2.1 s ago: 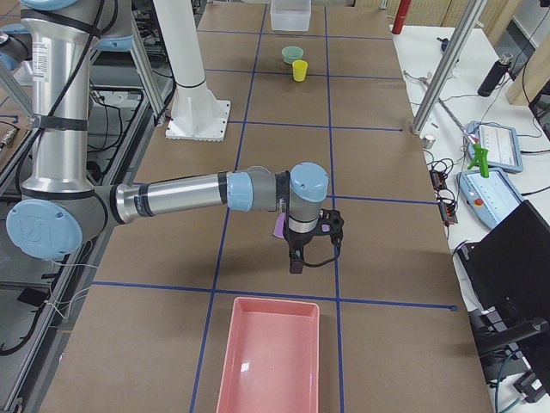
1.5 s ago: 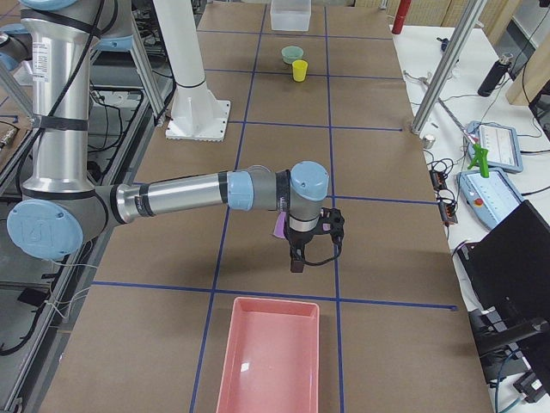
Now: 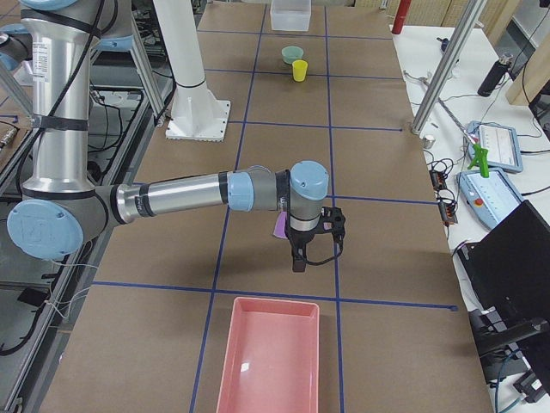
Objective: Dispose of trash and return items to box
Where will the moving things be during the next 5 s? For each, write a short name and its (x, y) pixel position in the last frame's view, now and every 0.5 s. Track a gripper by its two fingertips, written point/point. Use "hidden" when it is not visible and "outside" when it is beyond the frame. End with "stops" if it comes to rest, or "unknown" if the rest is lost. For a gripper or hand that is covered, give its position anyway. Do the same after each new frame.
pale green bowl: (292, 54) (292, 54) (292, 54) (292, 54) (292, 54) (292, 54) (293, 52) (295, 45) (293, 29) (292, 14) (290, 2)
robot's left gripper: outside outside (297, 2)/(297, 9) (292, 23)/(292, 30) (288, 35)/(288, 43) (285, 42)/(285, 46) (283, 45)/(283, 45) (286, 34)/(286, 34) (293, 5)/(293, 5) outside outside
robot's right gripper: (295, 241)/(297, 269) (295, 240)/(298, 268) (296, 236)/(298, 264) (297, 229)/(301, 257) (299, 230)/(304, 257) (300, 230)/(304, 257) (300, 229)/(305, 257) (302, 228)/(306, 256) (305, 222)/(308, 249) (309, 212)/(312, 238) (312, 204)/(313, 229)

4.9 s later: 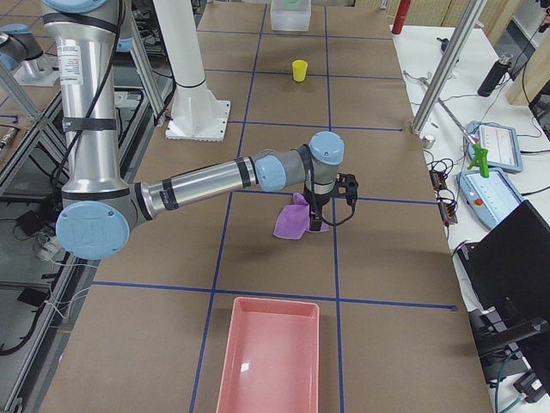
purple cloth: (300, 219) (300, 219) (300, 219) (300, 219) (301, 218) (301, 218) (308, 216) (314, 222) (305, 253) (280, 307) (266, 347)
pale green bowl: (290, 1) (289, 7) (287, 12) stops
robot's left gripper: outside outside outside outside outside outside outside outside (294, 9)/(296, 12) (298, 17)/(302, 20) (299, 35)/(302, 39)
robot's right gripper: (312, 205)/(313, 230) (311, 204)/(312, 228) (309, 204)/(311, 228) (304, 199)/(304, 221) (299, 199)/(300, 218) (301, 203)/(302, 213) (311, 206)/(311, 207) (319, 203)/(319, 204) (310, 233)/(310, 233) (281, 289)/(281, 290) (265, 338)/(265, 339)

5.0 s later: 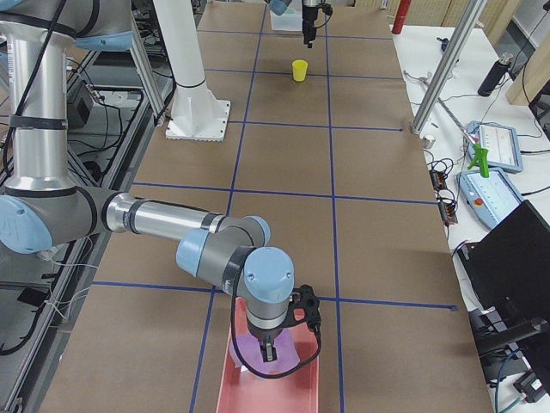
purple cloth: (265, 351) (263, 369) (266, 374) stops
yellow cup: (299, 71) (299, 71) (299, 71) (298, 70) (297, 67) (301, 37) hidden hidden hidden hidden (291, 2)
robot's left gripper: (298, 37)/(302, 41) (292, 51)/(295, 56) (289, 55)/(292, 60) (289, 57)/(290, 60) (288, 55)/(289, 56) (291, 24)/(291, 24) outside outside outside stops
robot's right gripper: (265, 342)/(265, 343) (260, 359)/(260, 360) (273, 320)/(279, 353) (292, 265)/(297, 299) (319, 204)/(322, 232) (325, 180)/(328, 204) (322, 180)/(325, 202) stops

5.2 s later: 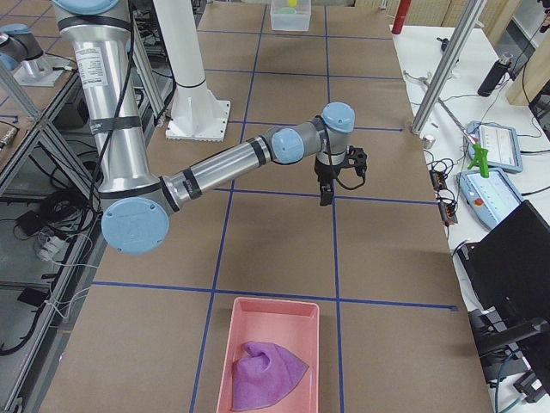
robot's right gripper: (321, 183)/(323, 205) (321, 183)/(323, 205) (321, 182)/(323, 204) (321, 182)/(324, 204) (319, 183)/(321, 205) (310, 199)/(312, 223) (308, 203)/(309, 228) stops

